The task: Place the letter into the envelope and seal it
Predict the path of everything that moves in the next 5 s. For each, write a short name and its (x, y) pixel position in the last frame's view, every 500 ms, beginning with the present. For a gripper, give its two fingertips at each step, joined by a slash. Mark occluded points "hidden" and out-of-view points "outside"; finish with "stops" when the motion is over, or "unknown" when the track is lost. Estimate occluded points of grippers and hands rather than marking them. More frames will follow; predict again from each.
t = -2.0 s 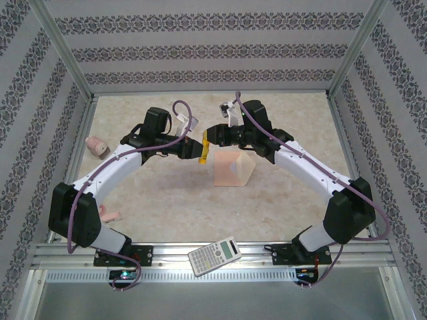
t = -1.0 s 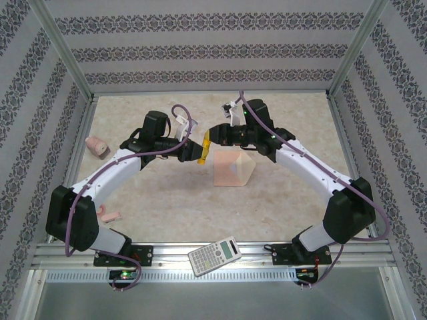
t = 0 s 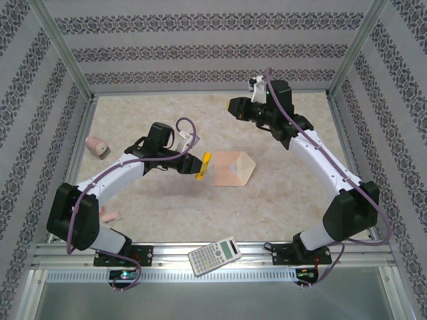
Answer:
yellow glue stick: (204, 165) (205, 159) (206, 155) (205, 155) (206, 155) stops
yellow glue cap: (207, 157) (209, 149) (209, 146) (208, 146) (209, 145) (209, 145) stops
robot's left gripper: (203, 167)/(205, 168) (204, 160)/(206, 162) (206, 155)/(208, 157) stops
robot's right gripper: (227, 104)/(229, 105) (221, 126)/(233, 129) (209, 140)/(219, 141) (207, 140)/(214, 141) (207, 140)/(213, 141) (206, 141)/(213, 142) (206, 142)/(211, 143) (207, 141)/(210, 142) (208, 141)/(210, 141) (208, 138)/(210, 139) (208, 136)/(210, 137)

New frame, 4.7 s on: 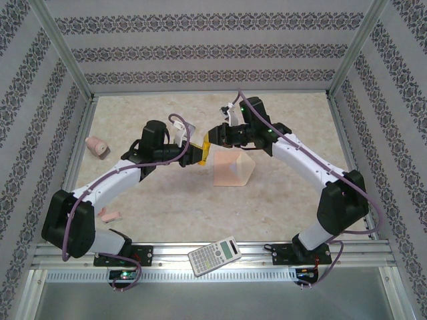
yellow glue stick: (205, 152) (206, 151) (207, 157) (207, 182) (211, 169) (212, 161) (213, 160) stops
yellow glue cap: (207, 143) (209, 142) (210, 148) (210, 173) (215, 159) (216, 153) (217, 151) stops
robot's left gripper: (205, 153)/(207, 154) (206, 152)/(208, 153) (208, 150)/(210, 152) (206, 185)/(208, 185) (210, 168)/(212, 169) (212, 162)/(214, 163) (212, 160)/(214, 162) stops
robot's right gripper: (207, 137)/(209, 138) (209, 135)/(211, 136) (211, 132)/(213, 133) (235, 85)/(236, 85) (233, 107)/(249, 114) (229, 131)/(241, 135) (216, 144)/(224, 145) (213, 145)/(221, 147) (213, 146)/(219, 148) stops

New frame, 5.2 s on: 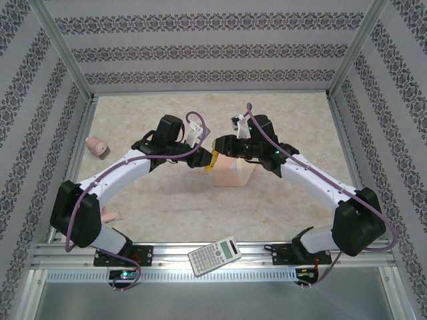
yellow glue stick: (213, 157) (212, 156) (210, 154) (209, 154) (206, 163) (202, 169) (202, 166) (203, 160) (203, 158) stops
yellow glue cap: (216, 148) (215, 147) (213, 145) (214, 140) (221, 125) hidden hidden hidden hidden hidden hidden
robot's left gripper: (213, 157)/(215, 159) (213, 157)/(215, 159) (210, 155)/(212, 156) (209, 152)/(211, 153) (208, 149)/(211, 151) (201, 170)/(203, 172) (201, 167)/(203, 169) (202, 160)/(204, 161) stops
robot's right gripper: (213, 145)/(216, 146) (214, 144)/(217, 145) (210, 140)/(213, 141) (211, 137)/(213, 138) (211, 133)/(214, 134) (225, 111)/(228, 113) (262, 137)/(265, 139) (278, 169)/(282, 170) (279, 180)/(282, 182) (278, 182)/(281, 184) (273, 183)/(278, 185)

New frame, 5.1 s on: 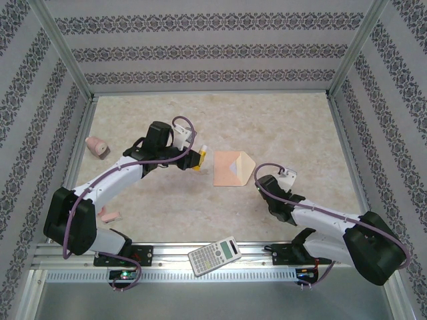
yellow glue stick: (200, 157) (199, 156) (198, 155) (198, 155) (198, 155) (198, 155) (196, 151) (193, 141) (190, 131) (189, 126) (190, 126)
robot's left gripper: (199, 157)/(202, 158) (198, 155)/(200, 156) (198, 155)/(200, 156) (197, 155)/(199, 156) (197, 155)/(199, 156) (197, 155)/(199, 156) (196, 154)/(198, 155) (196, 141)/(198, 141) (188, 128)/(191, 127) stops
robot's right gripper: (273, 183)/(277, 185) (267, 182)/(271, 184) (268, 183)/(273, 187) (267, 183)/(273, 188) (264, 182)/(275, 189) (265, 174)/(279, 184) (275, 160)/(292, 177) (263, 138)/(281, 150) (222, 137)/(236, 138) (197, 144)/(212, 142) (194, 141)/(206, 140)

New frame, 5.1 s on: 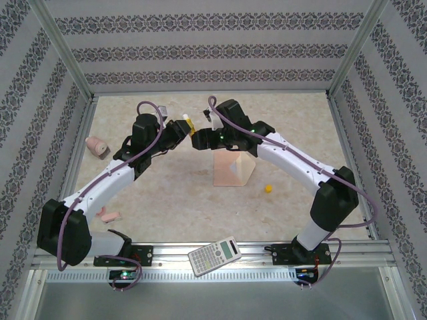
yellow glue stick: (190, 127) (191, 126) (191, 127) (191, 124) (194, 113) (196, 101) (198, 96) (194, 104) (185, 116) (184, 118) (185, 121)
robot's left gripper: (189, 128)/(191, 126) (190, 128)/(192, 126) (190, 128)/(192, 126) (190, 128)/(192, 126) (194, 113)/(195, 112) (198, 101)/(198, 101) (199, 97)/(198, 97) (196, 108)/(197, 108) (183, 117)/(186, 116) (182, 120)/(185, 119) (184, 122)/(186, 121)
robot's right gripper: (193, 142)/(205, 140) (190, 139)/(199, 138) (191, 139)/(196, 138) (193, 138)/(196, 138) (196, 124)/(197, 125) (198, 114)/(198, 116) (199, 112)/(198, 113) (199, 115)/(201, 119) (193, 136)/(205, 134) (189, 143)/(202, 141) (186, 140)/(196, 138)

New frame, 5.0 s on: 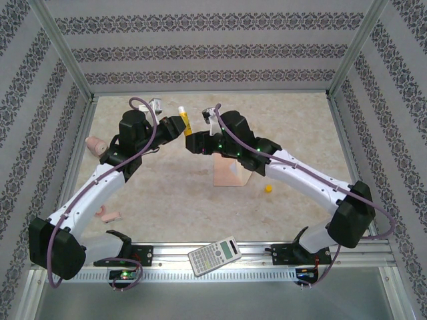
yellow glue stick: (185, 121) (186, 121) (186, 121) (188, 117) (191, 110) (194, 104) (194, 101) (194, 103) (193, 110) (191, 118) (185, 127)
robot's left gripper: (184, 122)/(186, 121) (185, 123)/(187, 121) (186, 122)/(188, 121) (188, 119)/(189, 118) (192, 110)/(193, 110) (195, 105)/(194, 106) (195, 103)/(193, 104) (195, 104)/(194, 106) (199, 115)/(199, 117) (186, 116)/(188, 116) (185, 125)/(186, 123)
robot's right gripper: (186, 140)/(196, 138) (185, 137)/(193, 136) (186, 136)/(191, 136) (189, 133)/(192, 133) (192, 127)/(193, 127) (195, 124)/(194, 123) (196, 123)/(195, 122) (196, 124)/(194, 123) (198, 127)/(200, 122) (213, 121)/(225, 119) (204, 133)/(216, 133)

